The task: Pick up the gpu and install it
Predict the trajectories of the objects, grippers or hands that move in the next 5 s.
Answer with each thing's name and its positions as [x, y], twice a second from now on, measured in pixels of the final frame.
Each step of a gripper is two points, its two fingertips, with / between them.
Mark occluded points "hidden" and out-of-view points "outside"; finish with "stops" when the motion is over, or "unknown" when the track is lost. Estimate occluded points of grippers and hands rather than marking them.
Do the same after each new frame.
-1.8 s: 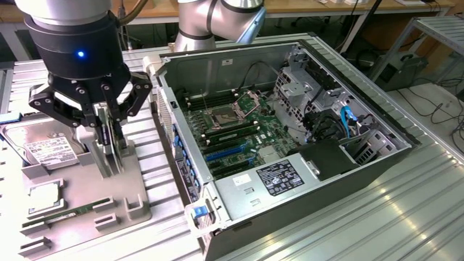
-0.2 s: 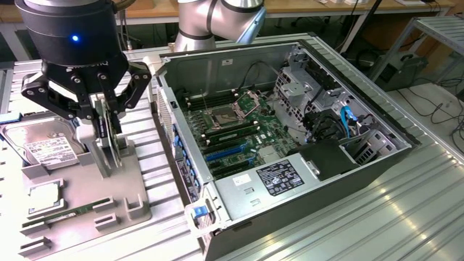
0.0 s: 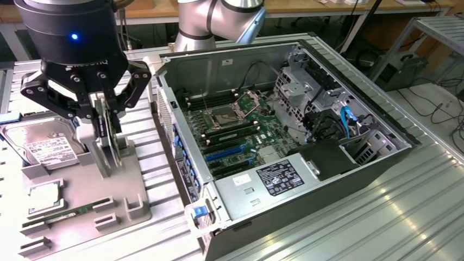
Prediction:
graphics card with fan: [105, 132] [105, 130] [104, 127] [102, 125] [101, 122] [100, 119] [100, 116] [98, 113] [98, 109] [96, 105] [95, 101]
gripper: [116, 130]/[102, 133] [115, 128]/[101, 131] [115, 126]/[100, 129] [114, 124]/[99, 127] [113, 121]/[98, 124] [112, 119]/[97, 122] [111, 116]/[96, 119] [111, 114]/[95, 117] [109, 110]/[94, 113] [108, 107]/[92, 110] [107, 103]/[91, 106]

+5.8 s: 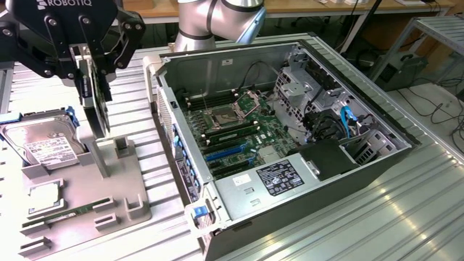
graphics card with fan: [93, 95] [91, 91] [90, 86] [89, 83] [89, 83] [90, 83] [95, 82] [100, 82] [105, 81] [112, 80] [119, 79]
gripper: [105, 98]/[89, 101] [104, 95]/[88, 98] [103, 92]/[86, 95] [102, 90]/[85, 92] [102, 89]/[85, 92] [103, 89]/[85, 92] [105, 89]/[88, 92] [109, 88]/[93, 91] [115, 87]/[99, 90] [122, 86]/[106, 89] [128, 85]/[112, 88]

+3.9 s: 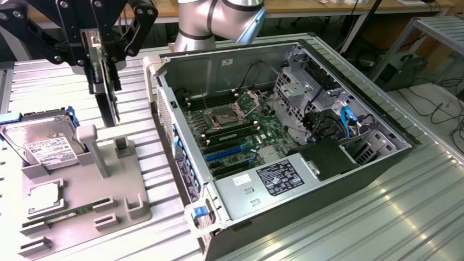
graphics card with fan: [104, 81] [111, 80] [118, 79] [125, 78] [129, 78] [136, 76] [144, 75] [159, 73] [174, 70] [189, 68] [203, 67]
gripper: [114, 88]/[98, 90] [121, 86]/[104, 89] [126, 86]/[110, 88] [133, 84]/[118, 87] [137, 84]/[121, 86] [143, 83]/[128, 85] [150, 82]/[135, 84] [154, 81]/[139, 83] [170, 79]/[156, 81] [187, 73]/[174, 75] [210, 70]/[198, 72]

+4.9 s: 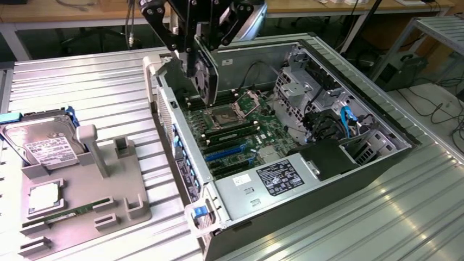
graphics card with fan: [201, 67] [211, 66] [220, 65] [230, 64] [234, 63] [236, 63] [238, 63] [241, 62] [244, 62] [247, 61] [251, 61]
gripper: [203, 71]/[191, 73] [226, 69]/[214, 71] [229, 69]/[218, 71] [232, 69]/[221, 71] [235, 69]/[225, 71] [237, 69]/[226, 70] [239, 68]/[229, 70] [242, 68]/[232, 70] [245, 68]/[235, 70] [249, 68]/[239, 69] [252, 67]/[242, 69]

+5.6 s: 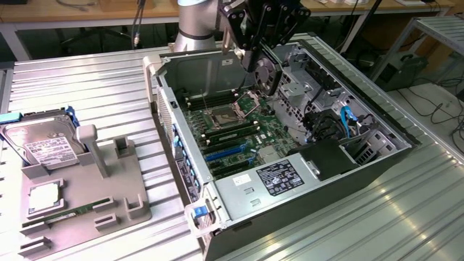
graphics card with fan: [257, 59] [261, 59] [266, 58] [271, 58] [276, 57] stops
gripper: [257, 67]/[248, 68] [262, 66]/[253, 68] [267, 66]/[258, 67] [273, 65]/[264, 67] [280, 65]/[271, 67] stops

